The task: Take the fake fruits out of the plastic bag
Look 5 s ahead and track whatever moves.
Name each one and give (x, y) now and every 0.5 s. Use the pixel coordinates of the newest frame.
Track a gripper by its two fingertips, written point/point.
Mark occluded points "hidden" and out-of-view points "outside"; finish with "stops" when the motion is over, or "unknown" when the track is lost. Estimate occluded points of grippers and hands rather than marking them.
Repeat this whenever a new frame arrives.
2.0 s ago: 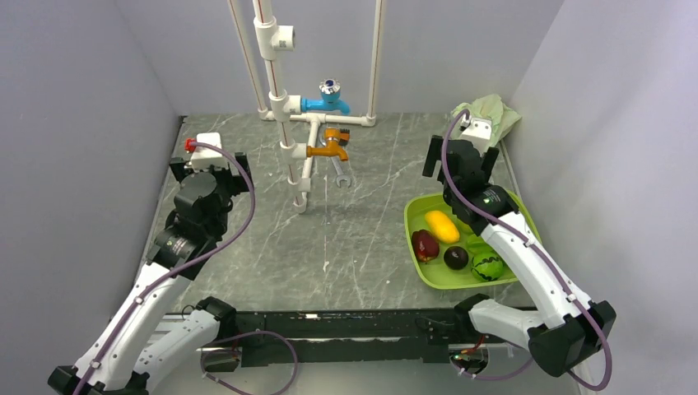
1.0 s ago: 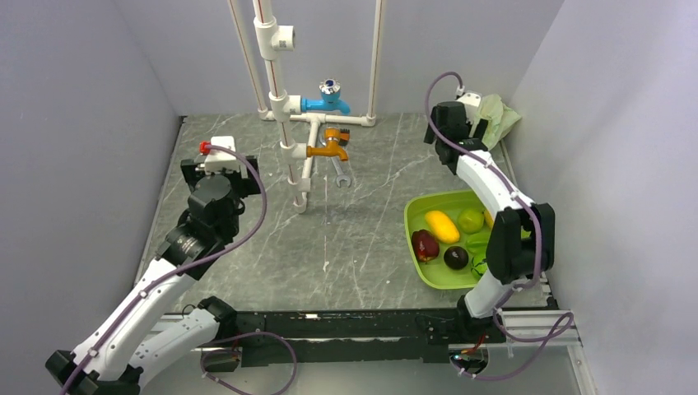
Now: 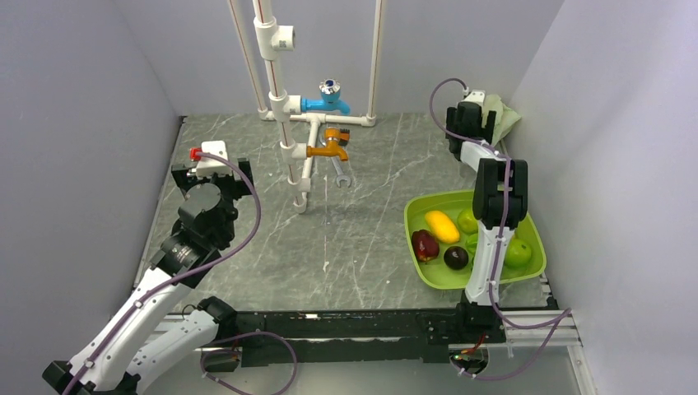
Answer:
pale green plastic bag: (486, 121) (483, 120) (443, 123) (398, 156) (357, 198) (335, 250) (319, 264) (320, 263) (328, 264) (325, 264) (315, 256)
robot's left gripper: (196, 167)/(238, 163) (204, 166)/(244, 163) (206, 165)/(246, 163) (220, 166)/(259, 168) (240, 216)/(274, 215) (266, 270)/(293, 268) (272, 273)/(297, 269) (278, 272)/(303, 270) (286, 276)/(310, 279) (287, 271)/(312, 276) (280, 281)/(307, 285)
robot's right gripper: (459, 131)/(486, 134) (461, 129)/(466, 129) (419, 137)/(419, 137) (391, 158)/(392, 158) (360, 199)/(361, 198) (336, 259)/(337, 258) (296, 288)/(312, 276) (320, 260)/(335, 248) (343, 272)/(356, 259) (355, 271)/(367, 261) (332, 273)/(332, 273)

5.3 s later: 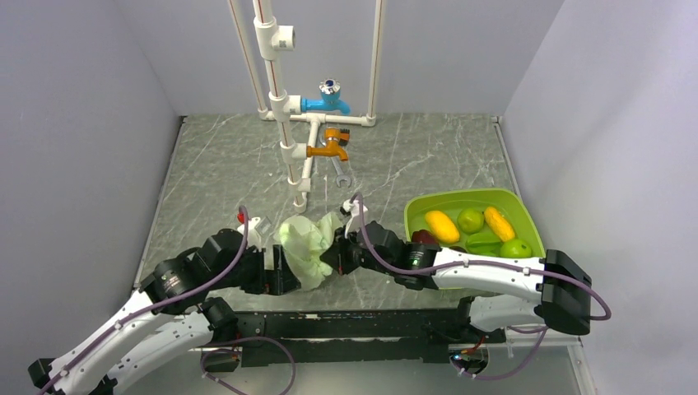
robot's left gripper: (273, 282)/(299, 284) (248, 265)/(282, 264) (264, 262)/(280, 261) (280, 261)/(283, 261) (266, 262)/(266, 262) (260, 262)/(260, 262) (260, 265)/(260, 265) (241, 254)/(274, 256) (281, 241)/(309, 255) (291, 245)/(302, 252) (286, 247)/(286, 247)
robot's right gripper: (321, 257)/(321, 256) (298, 248)/(298, 248) (291, 254)/(291, 254) (291, 255)/(291, 255) (330, 241)/(330, 241) (365, 235)/(365, 235) (335, 247)/(350, 236) (331, 257)/(355, 245) (330, 255)/(352, 247) (333, 251)/(355, 244) (344, 245)/(358, 241)

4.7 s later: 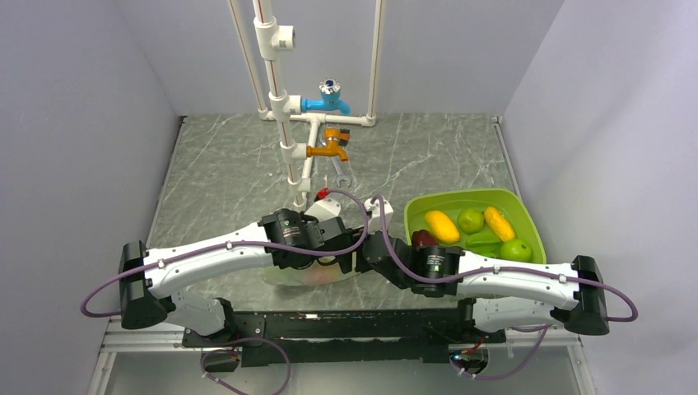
robot's left gripper: (290, 244)/(294, 247) (286, 250)/(286, 250) (272, 255)/(272, 255) (257, 255)/(257, 255) (254, 258)/(254, 258) (253, 264)/(253, 264) (255, 262)/(255, 262) (240, 262)/(267, 261) (268, 239)/(300, 260) (286, 240)/(309, 271) (285, 257)/(309, 281)
robot's right gripper: (335, 250)/(357, 243) (339, 248)/(359, 240) (345, 244)/(345, 244) (363, 229)/(372, 224) (313, 257)/(328, 232) (296, 256)/(305, 240) (313, 238)/(313, 238) (324, 248)/(324, 247) (325, 238)/(326, 238) stops

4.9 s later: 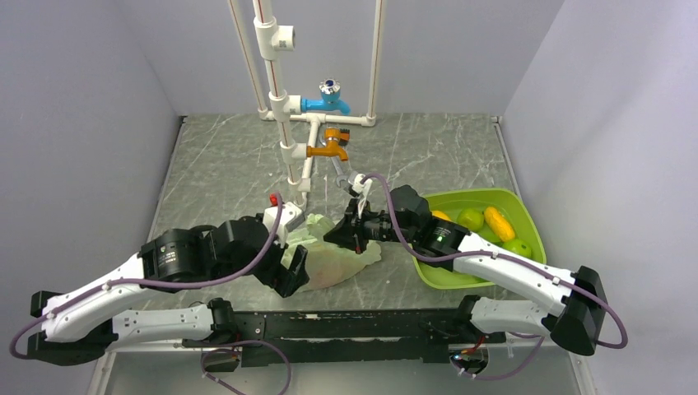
pale green plastic bag: (318, 255) (318, 255) (318, 255) (319, 256) (318, 254) (304, 237) (279, 235) (288, 238) (316, 240) stops
red-orange fake mango: (328, 272) (328, 272) (328, 272) (328, 272) hidden (320, 262) (294, 263) (298, 262) (327, 256) stops
robot's left gripper: (281, 255)/(307, 278) (299, 265)/(314, 297) (296, 272)/(296, 272) (298, 265)/(298, 265) (291, 262)/(291, 262) (248, 207)/(248, 207) (213, 198)/(213, 198) (231, 201)/(231, 201) (280, 255)/(280, 255) (274, 245)/(274, 245) (276, 246)/(276, 246)
robot's right gripper: (324, 237)/(324, 237) (325, 236)/(325, 236) (327, 236)/(330, 232) (312, 254)/(338, 226) (297, 256)/(310, 240) (334, 185)/(334, 185) (342, 170)/(343, 169) (343, 163)/(344, 162) (368, 218)/(395, 201) (366, 237)/(387, 225) (319, 281)/(344, 276)

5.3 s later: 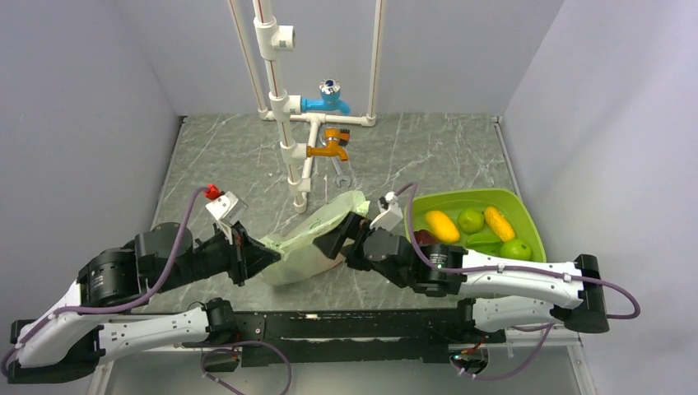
pale green plastic bag: (315, 240) (315, 240) (314, 240) (313, 240) (313, 240) (313, 241) (310, 246) (301, 243) (254, 235) (259, 244) (282, 254)
red-orange fake mango: (327, 256) (327, 256) (327, 256) (327, 256) (327, 256) (327, 257) (325, 259) (309, 258) (269, 246) (282, 246) (304, 251)
yellow fake banana: hidden hidden hidden hidden hidden (310, 240) hidden (284, 248) (256, 235) (262, 237) (281, 243)
robot's left gripper: (280, 254)/(280, 254) (281, 259)/(281, 259) (275, 256)/(275, 256) (274, 257)/(274, 257) (286, 267)/(286, 267) (260, 221)/(287, 247) (289, 236)/(318, 260) (283, 229)/(283, 229) (207, 204)/(207, 204) (242, 229)/(242, 229) (264, 241)/(264, 241)
robot's right gripper: (316, 239)/(339, 248) (317, 227)/(337, 236) (315, 233)/(335, 238) (311, 239)/(326, 243) (314, 230)/(327, 235) (319, 240)/(319, 240) (323, 243)/(323, 243) (319, 258)/(319, 258) (296, 254)/(296, 254) (326, 250)/(328, 249) (329, 258)/(353, 245)

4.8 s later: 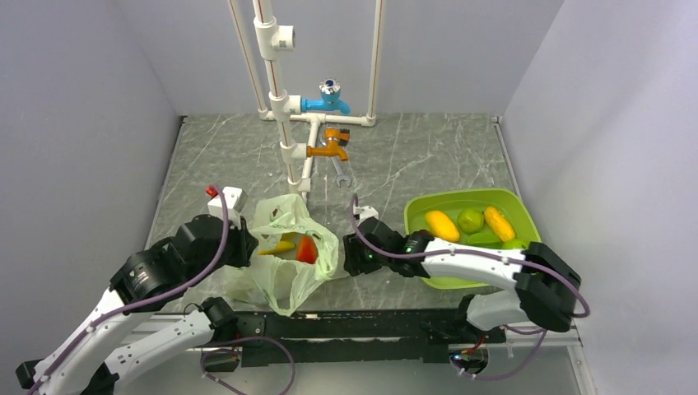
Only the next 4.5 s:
robot's left gripper: (257, 241)/(257, 241) (271, 240)/(271, 240) (272, 241)/(272, 241) (273, 249)/(273, 249) (269, 251)/(269, 251) (267, 251)/(267, 251) (269, 250)/(269, 250) (269, 253)/(269, 253) (266, 245)/(279, 250) (274, 212)/(301, 230)
robot's right gripper: (345, 266)/(360, 261) (314, 269)/(334, 249) (307, 239)/(338, 238) (355, 210)/(355, 210) (353, 216)/(378, 203) (372, 211)/(393, 202) (377, 184)/(379, 183) (370, 214)/(399, 200) (350, 260)/(373, 258) (327, 263)/(353, 271)

